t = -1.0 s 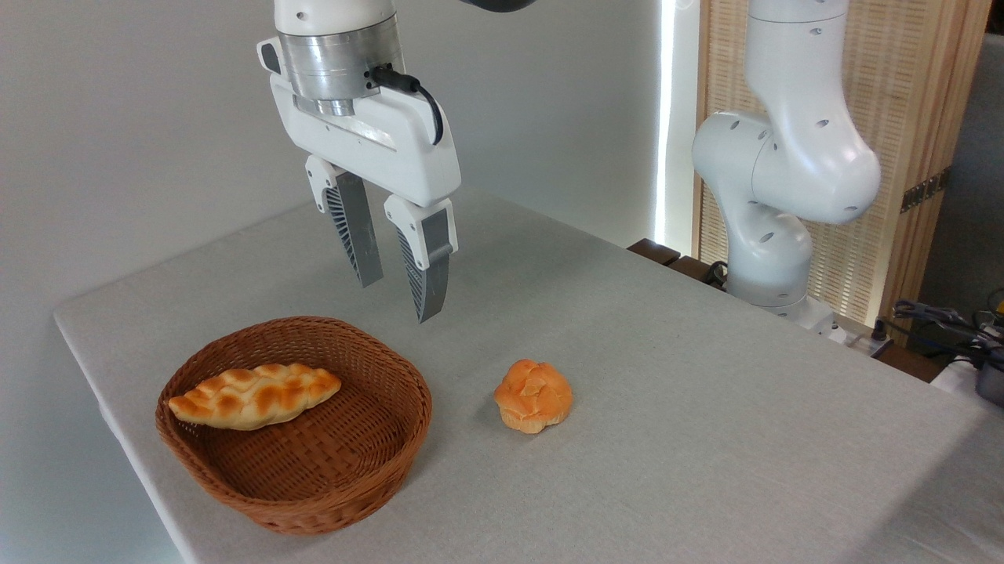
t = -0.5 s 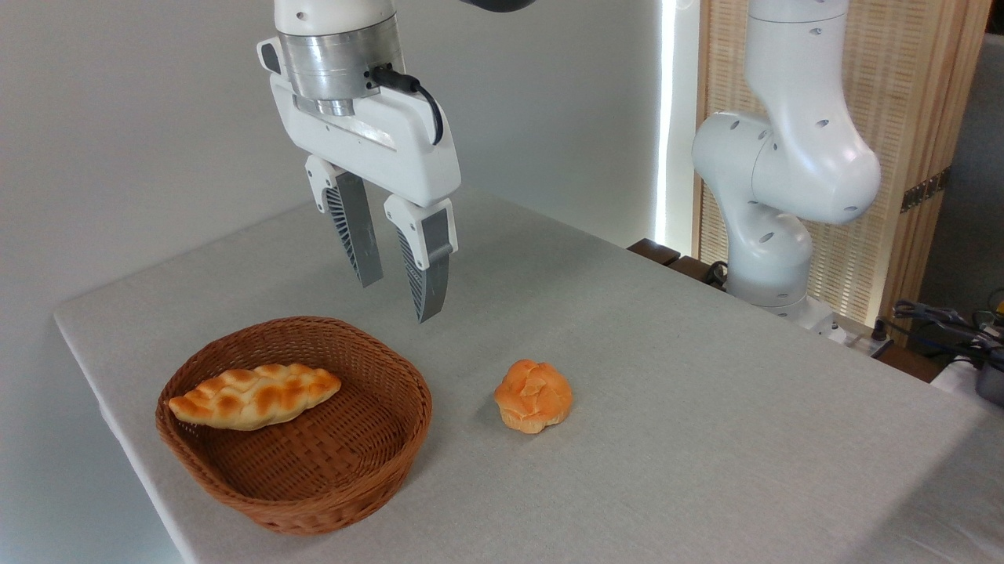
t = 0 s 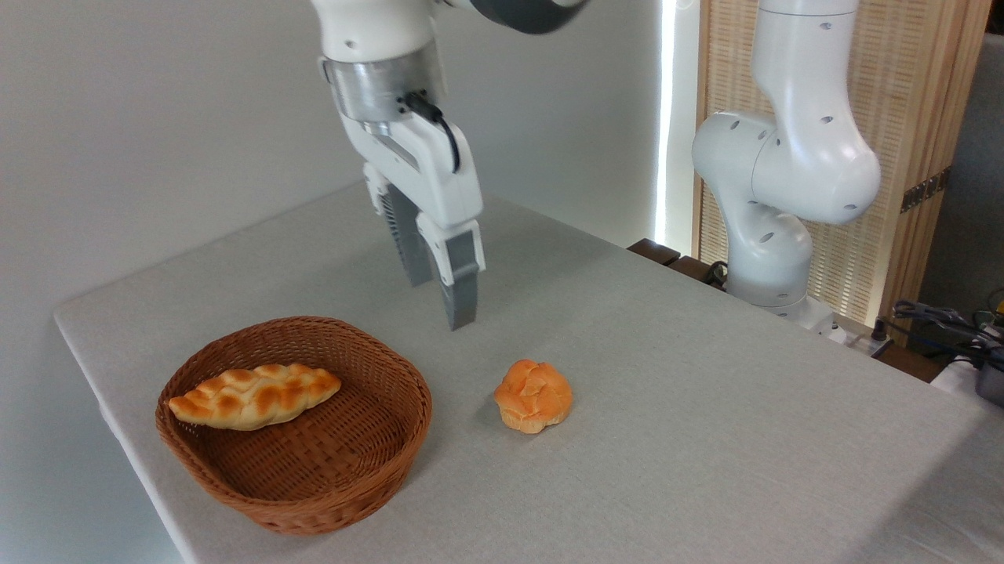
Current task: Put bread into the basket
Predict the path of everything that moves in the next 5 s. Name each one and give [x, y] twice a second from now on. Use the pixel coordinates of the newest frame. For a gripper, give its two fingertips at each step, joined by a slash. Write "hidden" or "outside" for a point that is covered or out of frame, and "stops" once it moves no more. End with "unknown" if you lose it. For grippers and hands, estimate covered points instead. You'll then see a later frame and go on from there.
round orange bread bun: [533, 396] [533, 396] [533, 396] [538, 399] [537, 401] [532, 394] [467, 368] [365, 357] [343, 385] [322, 412] [318, 410]
robot gripper: [422, 282]/[463, 324] [493, 326]/[524, 374] [519, 354]/[541, 403] [537, 374]/[557, 421] [544, 393]/[554, 412] [540, 382]/[551, 398] [480, 352]/[488, 368] [386, 335]/[388, 356] [358, 347]/[359, 380] [329, 359]/[329, 404] [333, 299]/[373, 349]

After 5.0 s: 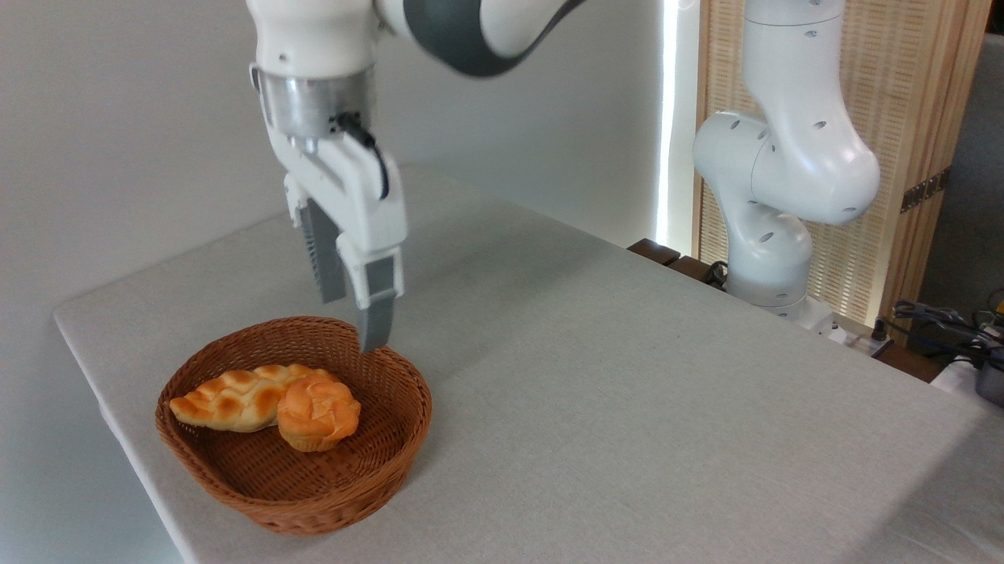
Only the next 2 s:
robot gripper: [333, 299]/[373, 349] [359, 276]/[411, 318] [364, 279]/[413, 318] stops

